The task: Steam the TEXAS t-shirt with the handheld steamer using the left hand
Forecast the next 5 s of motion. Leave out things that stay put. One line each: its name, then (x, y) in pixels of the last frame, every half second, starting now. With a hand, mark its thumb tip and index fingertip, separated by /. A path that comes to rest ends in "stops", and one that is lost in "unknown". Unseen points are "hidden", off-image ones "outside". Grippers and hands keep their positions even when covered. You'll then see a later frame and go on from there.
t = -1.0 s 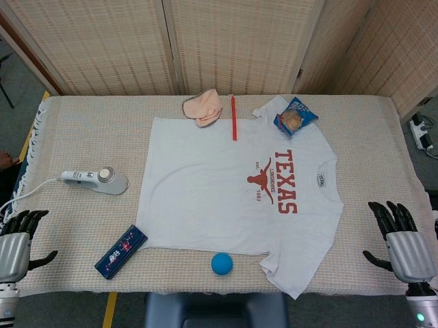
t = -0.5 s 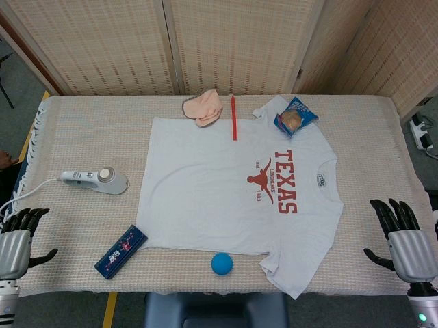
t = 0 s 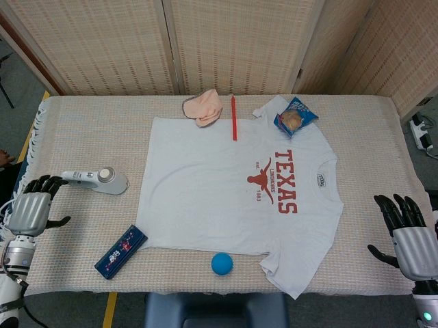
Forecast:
white handheld steamer: (98, 181) (98, 181) (98, 181) (98, 179) (109, 174) (148, 182) (177, 192) (170, 189) (150, 180) (145, 176) (179, 188)
left robot hand: (70, 217)/(68, 182) (80, 191)/(80, 165) (86, 184)/(88, 166) (91, 182)/(92, 168) (103, 178)/(105, 164) (140, 184)/(145, 170) (170, 192)/(176, 179) (163, 190)/(168, 177) (144, 182)/(147, 168) (140, 180)/(143, 165) (173, 189)/(178, 175)
right robot hand: (368, 246)/(374, 196) (372, 247)/(380, 197) (371, 247)/(379, 197) (365, 249)/(370, 200) (344, 254)/(339, 213) (323, 255)/(311, 227) (315, 254)/(300, 231) stops

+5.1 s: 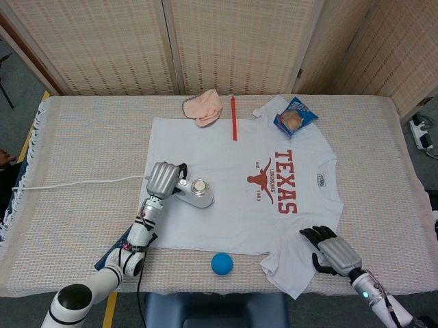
white handheld steamer: (186, 190) (186, 196) (192, 222) (189, 213) (175, 193) (171, 203) (175, 225) (174, 228) (131, 184) (103, 180) (101, 183)
left robot hand: (180, 191)/(185, 177) (180, 199)/(184, 186) (184, 221)/(190, 210) (180, 212)/(187, 200) (167, 195)/(172, 182) (163, 204)/(169, 192) (166, 225)/(174, 214) (164, 226)/(172, 215) (123, 188)/(126, 174) (98, 185)/(98, 166) (97, 191)/(94, 158)

